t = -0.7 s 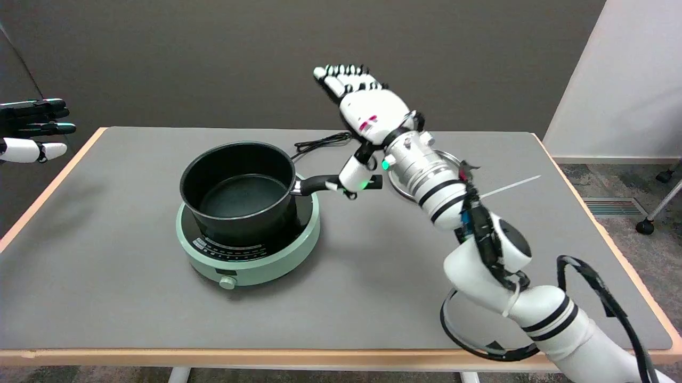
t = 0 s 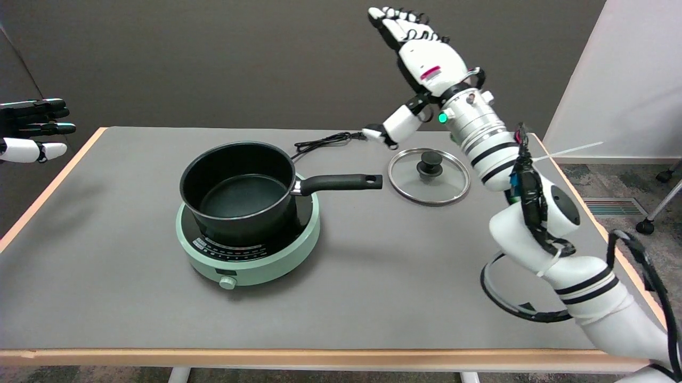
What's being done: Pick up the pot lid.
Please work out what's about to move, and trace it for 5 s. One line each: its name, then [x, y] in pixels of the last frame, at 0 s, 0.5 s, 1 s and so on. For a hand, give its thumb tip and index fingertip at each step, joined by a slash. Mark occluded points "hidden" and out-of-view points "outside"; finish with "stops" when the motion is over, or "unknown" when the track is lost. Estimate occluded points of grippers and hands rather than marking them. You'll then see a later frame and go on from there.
right robot hand: [363, 131]/[371, 12] [388, 118]/[392, 41] [413, 106]/[413, 69] [422, 119]/[418, 83] [420, 144]/[414, 99] [418, 161]/[410, 120] [416, 171]/[409, 135] [420, 173]/[413, 143] [425, 174]/[417, 150] [426, 174]/[420, 154] [427, 174]/[423, 156]

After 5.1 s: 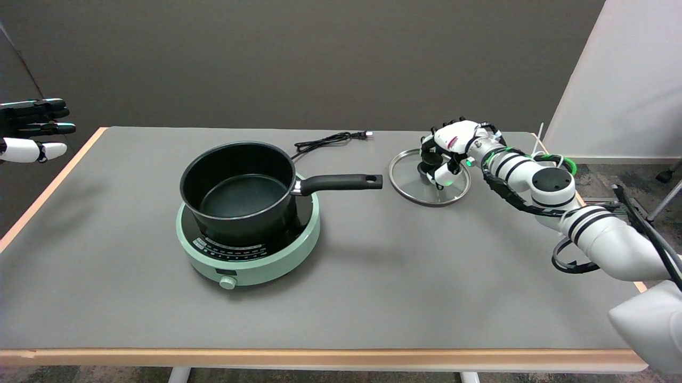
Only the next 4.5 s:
glass pot lid: [429, 177] [431, 176] [432, 175] [433, 174] [432, 170] [432, 165] [431, 159] [428, 149] [425, 139] [422, 131]
right robot hand: [427, 174]/[424, 156] [429, 174]/[426, 156] [430, 173]/[428, 156] [432, 172]/[429, 156] [436, 169]/[430, 152] [440, 166]/[431, 148] [443, 161]/[431, 143] [440, 153]/[429, 134] [437, 146]/[428, 126] [435, 139]/[426, 119]

